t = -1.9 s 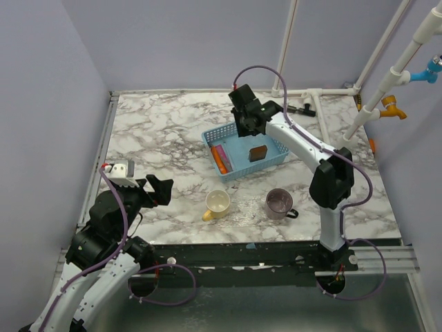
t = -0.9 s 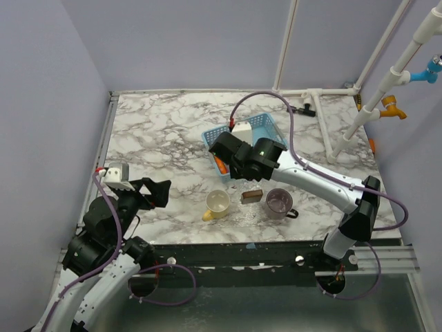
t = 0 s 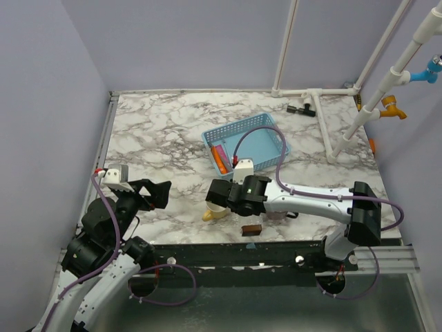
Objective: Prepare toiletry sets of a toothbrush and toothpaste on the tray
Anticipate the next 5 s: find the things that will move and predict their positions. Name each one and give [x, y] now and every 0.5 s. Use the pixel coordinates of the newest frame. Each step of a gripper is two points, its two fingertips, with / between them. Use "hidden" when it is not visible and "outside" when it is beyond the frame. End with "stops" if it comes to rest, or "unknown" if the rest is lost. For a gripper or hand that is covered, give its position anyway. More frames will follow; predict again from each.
robot's right gripper: [239, 202]/[244, 202] [239, 197]/[243, 197] [239, 200]/[243, 199] [240, 200]/[244, 200] [240, 200]/[244, 200] [239, 201]/[244, 201] [239, 203]/[244, 203] [233, 195]/[244, 195] [231, 162]/[242, 162] [215, 155]/[225, 153] [213, 164]/[220, 162]

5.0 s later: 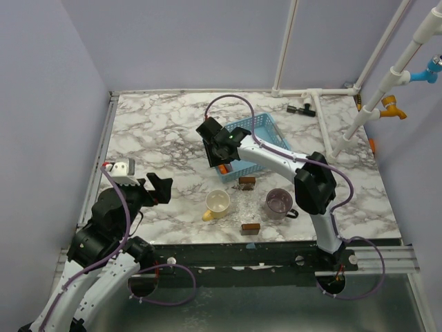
blue plastic basket: [247, 147] [245, 146] [240, 144] [237, 143] [235, 143] [236, 143] [236, 143] [236, 143] [234, 145] [237, 146] [249, 150]
pink toothpaste tube: [225, 158] [223, 156] [218, 153] [216, 152] [215, 152] [216, 152] [216, 152] [216, 152] [214, 157] [217, 157] [226, 153]
orange toothpaste tube: [219, 160] [216, 158] [211, 154] [209, 153] [209, 153] [209, 153] [209, 153] [209, 153] [207, 158] [210, 158] [218, 153]
light blue toothbrush: [230, 155] [228, 153] [224, 151] [221, 149] [221, 149] [221, 149] [221, 149] [221, 149] [219, 153] [222, 154] [231, 151]
robot's right gripper: [213, 164]/[220, 162] [211, 164]/[213, 163] [203, 157]/[206, 156] [203, 146]/[210, 145] [216, 136]/[223, 136] [216, 149]/[222, 148] [212, 149]/[218, 148] [212, 150]/[219, 149] [209, 155]/[216, 153] [213, 155]/[220, 153] [227, 147]/[234, 145]

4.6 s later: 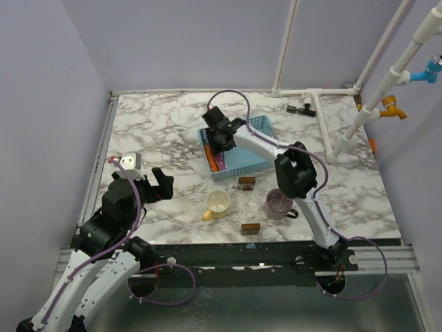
blue plastic basket: [238, 147] [251, 151] stops
pink toothpaste tube: [218, 157] [229, 152] [230, 152] [232, 153] [235, 151] [240, 145] [232, 135] [197, 161] [190, 168] [186, 173] [188, 179]
orange toothpaste tube: [211, 158] [220, 152] [221, 152] [222, 153] [224, 153] [227, 154] [227, 154] [227, 154] hidden hidden [227, 154]
light blue toothbrush: [223, 154] [233, 150] [235, 151] [237, 151] [238, 151] [239, 151] [239, 151] hidden hidden hidden hidden
robot's left gripper: [146, 178]/[171, 177] [145, 178]/[171, 177] [145, 178]/[171, 177] [145, 178]/[171, 177] [145, 178]/[171, 176] [146, 178]/[172, 177] [164, 179]/[187, 181] [188, 179]/[202, 185] [194, 181]/[203, 188] [197, 185]/[200, 188] [197, 189]/[199, 192]
robot's right gripper: [216, 153]/[223, 151] [227, 148]/[234, 146] [227, 149]/[232, 149] [228, 148]/[228, 148] [237, 141]/[237, 141] [242, 134]/[242, 134] [232, 126]/[232, 126] [197, 149]/[197, 149] [188, 162]/[188, 162] [188, 161]/[188, 161] [188, 163]/[198, 159]

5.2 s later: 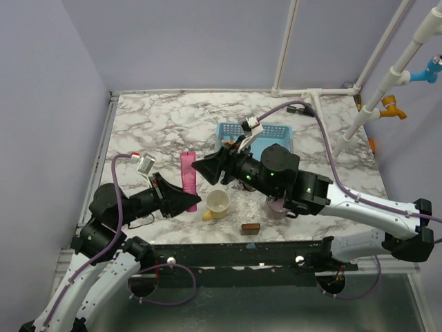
pink toothpaste tube: [189, 181] [194, 209] [191, 234] [191, 238] [191, 238] [191, 239] [192, 239] [194, 240] [198, 237] [213, 219] [236, 191]
robot's left gripper: [198, 194]/[200, 197] [198, 225]/[198, 229] [192, 251]/[190, 256] [191, 255]/[188, 261] [191, 256]/[189, 262] [191, 257]/[188, 263] [191, 258]/[188, 264] [191, 257]/[189, 263] [198, 234]/[197, 249] [187, 197]/[199, 214] [178, 188]/[196, 201]
robot's right gripper: [193, 162]/[204, 157] [206, 178]/[216, 163] [203, 220]/[205, 199] [200, 236]/[198, 222] [198, 235]/[197, 226] [199, 235]/[198, 228] [200, 231]/[199, 226] [200, 229]/[200, 229] [204, 228]/[204, 228] [220, 209]/[220, 209] [240, 184]/[240, 184]

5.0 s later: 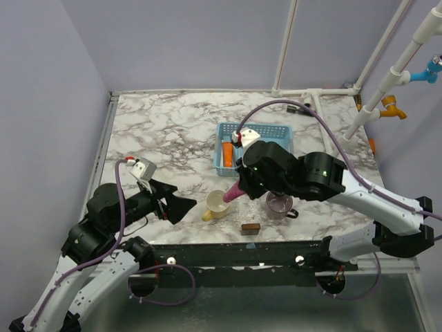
pink toothpaste tube: [236, 191] [245, 180] [247, 181] [247, 184] stops
robot's right gripper: [240, 184]/[240, 184] [247, 173]/[247, 173] [251, 174]/[251, 174] [248, 177]/[248, 177] [249, 181]/[249, 181] [247, 180]/[249, 180] [239, 170]/[247, 167] [237, 152]/[246, 150] [237, 148]/[245, 147] [237, 151]/[243, 150] [238, 151]/[243, 150]

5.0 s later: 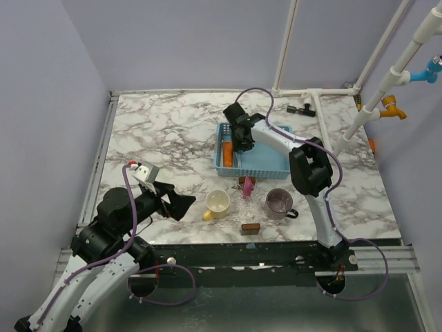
light blue toothbrush: [239, 151] [239, 151] [241, 145] [244, 136] [242, 130] [218, 146] [198, 162] [192, 163] [191, 166] [194, 173] [196, 183]
robot's left gripper: [175, 185]/[195, 196] [175, 185]/[195, 196] [175, 185]/[195, 196] [174, 185]/[195, 196] [175, 185]/[195, 197] [186, 180]/[202, 193] [200, 178]/[206, 194] [206, 186]/[206, 198] [206, 191]/[206, 196] [206, 194]/[206, 196] [204, 211]/[204, 213]
robot's right gripper: [238, 151]/[243, 150] [238, 153]/[241, 153] [241, 152]/[241, 152] [245, 136]/[245, 136] [245, 124]/[245, 124] [220, 135]/[220, 135] [196, 159]/[196, 159] [190, 161]/[190, 161] [189, 162]/[189, 162] [192, 166]/[194, 161] [203, 178]/[207, 167]

